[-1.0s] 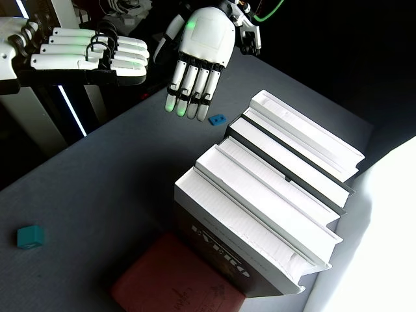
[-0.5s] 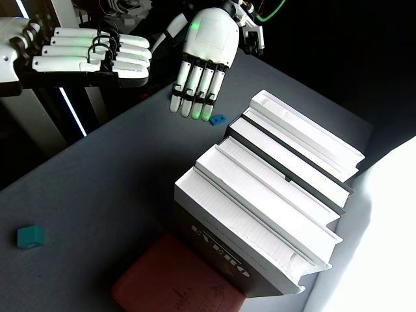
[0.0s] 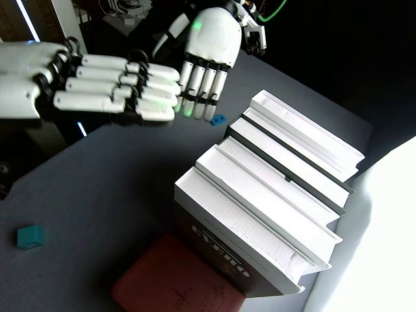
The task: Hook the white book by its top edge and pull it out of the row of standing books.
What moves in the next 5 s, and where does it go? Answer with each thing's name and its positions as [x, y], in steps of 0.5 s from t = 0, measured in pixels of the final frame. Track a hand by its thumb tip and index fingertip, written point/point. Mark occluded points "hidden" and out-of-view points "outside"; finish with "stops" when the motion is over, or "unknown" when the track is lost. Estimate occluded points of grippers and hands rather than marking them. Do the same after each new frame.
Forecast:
white hardcover book: [247, 220] [247, 220] [247, 220] [247, 220] [247, 220] [244, 218] [241, 216] [237, 212] [235, 209] [229, 202] [222, 196]
left robot hand: [117, 70]/[180, 75] [148, 83]/[211, 92] [160, 112]/[224, 134] [169, 125]/[233, 152] [175, 128]/[239, 152] [166, 125]/[229, 147] [154, 121]/[214, 141] [144, 117]/[202, 138] [143, 114]/[200, 135] [134, 106]/[192, 128] [125, 100]/[181, 121]

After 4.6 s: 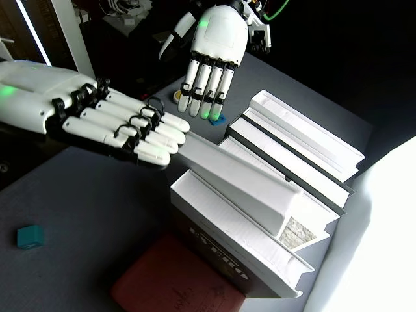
white hardcover book: [228, 201] [221, 194] [214, 188] [207, 181] [201, 184] [195, 186] [188, 189] [185, 191] [181, 194] stops
left robot hand: [132, 104]/[190, 127] [123, 99]/[179, 120] [113, 94]/[168, 113] [104, 90]/[157, 107] [101, 98]/[149, 118] [99, 106]/[142, 130] [96, 114]/[135, 141] [91, 118]/[128, 147] [86, 122]/[121, 152] [86, 104]/[124, 134] [86, 86]/[126, 116]

